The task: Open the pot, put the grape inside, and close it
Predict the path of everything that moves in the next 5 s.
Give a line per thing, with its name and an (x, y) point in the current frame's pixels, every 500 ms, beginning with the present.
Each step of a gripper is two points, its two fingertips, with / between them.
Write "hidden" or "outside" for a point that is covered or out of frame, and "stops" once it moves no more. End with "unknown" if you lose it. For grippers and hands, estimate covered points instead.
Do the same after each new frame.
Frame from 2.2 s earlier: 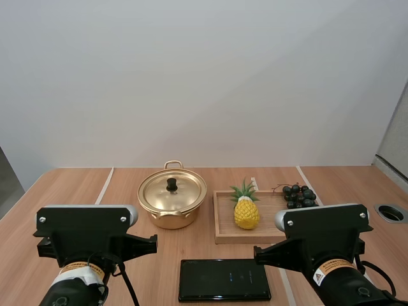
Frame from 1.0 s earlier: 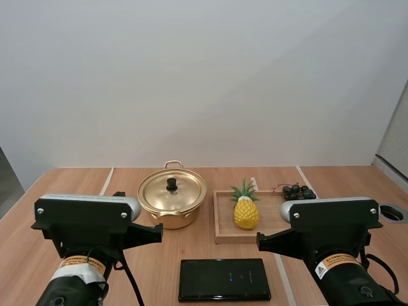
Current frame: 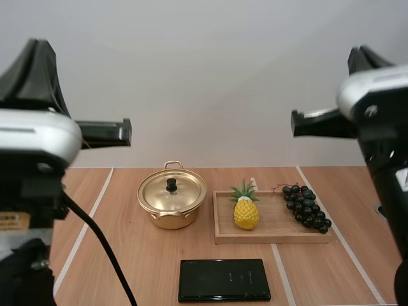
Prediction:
robot's left gripper: (46, 49)/(46, 49) outside outside (119, 4)/(119, 4) (140, 61)/(140, 61) (150, 114)/(150, 114) (151, 137)/(151, 137) (138, 135)/(167, 140) (140, 135)/(169, 140) (140, 143)/(168, 149) (146, 154)/(173, 158)
robot's right gripper: (359, 54)/(359, 54) outside outside (342, 44)/(342, 44) (324, 125)/(324, 125) (326, 151)/(326, 151) (329, 164)/(329, 164) (332, 159)/(348, 157) (322, 153)/(361, 147) (316, 155)/(356, 155) (302, 158)/(339, 162)

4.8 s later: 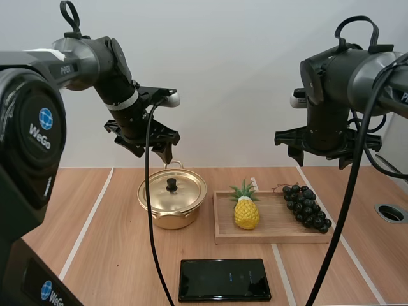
gold pot lid with black knob: (172, 190) (172, 190) (172, 190) (172, 190) (171, 179) (169, 152) (167, 136) hidden hidden hidden hidden
robot's left gripper: (142, 152)/(169, 158) (150, 159)/(175, 164) (154, 168)/(178, 172) (166, 177)/(188, 182) (168, 179)/(177, 182) (169, 171)/(177, 173) (162, 92)/(173, 94) outside outside outside outside
robot's right gripper: (302, 159)/(340, 162) (302, 158)/(339, 162) (302, 158)/(341, 162) (304, 158)/(343, 160) (305, 158)/(343, 160) (305, 158)/(343, 160) (303, 154)/(341, 157) (300, 148)/(337, 151) (292, 145)/(327, 149) (291, 185)/(324, 184) (292, 200)/(323, 197)

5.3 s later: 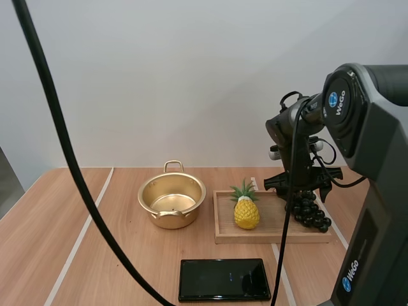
bunch of dark grapes: (306, 208) (305, 210) (308, 213) (303, 172) (283, 150) (252, 145) (205, 155) (169, 167) (167, 177) (172, 186) (177, 192)
robot's right gripper: (291, 201)/(321, 197) (288, 206)/(316, 203) (302, 212)/(316, 209) (307, 179)/(318, 177) (308, 141)/(316, 141) (254, 135)/(261, 134) (209, 136)/(215, 134) (180, 163)/(183, 158) (181, 170)/(185, 165) (182, 180)/(185, 175) (190, 189)/(193, 184)

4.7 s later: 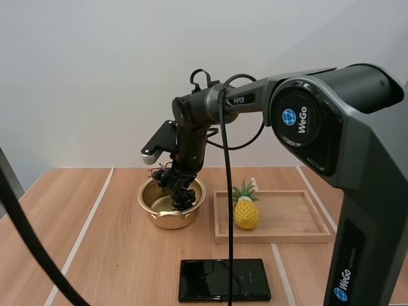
bunch of dark grapes: (174, 189) (179, 194) (175, 198) (171, 199) (173, 200) (174, 201) (169, 200) stops
robot's right gripper: (185, 183)/(188, 179) (190, 194)/(193, 189) (179, 200)/(182, 196) (177, 197)/(180, 192) (182, 201)/(184, 196) (182, 203)/(191, 186) (176, 201)/(187, 178) (166, 163)/(182, 140) (179, 110)/(201, 86) (252, 39)/(288, 19) (281, 3)/outside

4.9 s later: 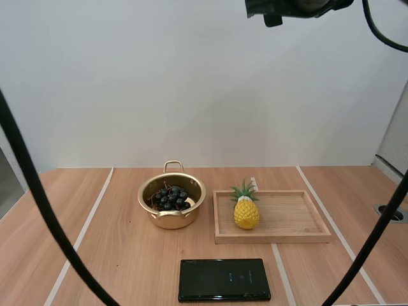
gold pot lid with black knob: hidden hidden (137, 66) (146, 91) (160, 132) (166, 156) (167, 170) (169, 183) (170, 188) stops
robot's left gripper: outside outside (121, 23)/(138, 26) (144, 79)/(157, 82) (160, 118)/(171, 120) (162, 148)/(173, 150) (166, 159)/(176, 161) (168, 173)/(178, 175) (168, 177)/(177, 180) (169, 180)/(178, 183) (170, 181)/(179, 184)
robot's right gripper: (274, 14)/(319, 2) (293, 9)/(341, 5) (291, 14)/(337, 12) (290, 14)/(337, 12) (290, 14)/(337, 12) (290, 14)/(337, 12) (290, 14)/(337, 12) (293, 10)/(341, 7) stops

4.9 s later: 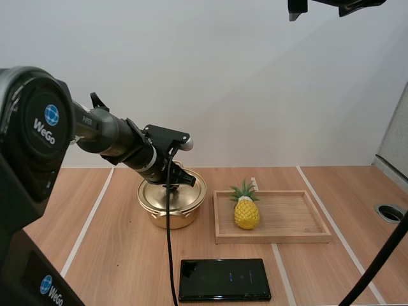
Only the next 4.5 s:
robot's left gripper: (169, 181)/(178, 183) (169, 183)/(183, 187) (165, 184)/(189, 191) (161, 162)/(187, 169) (150, 94)/(180, 103) (139, 34)/(141, 35) outside outside outside outside
robot's right gripper: (293, 10)/(341, 7) (293, 10)/(341, 7) (293, 10)/(341, 7) (292, 10)/(340, 6) (292, 11)/(340, 6) (308, 10)/(309, 9) outside outside outside outside

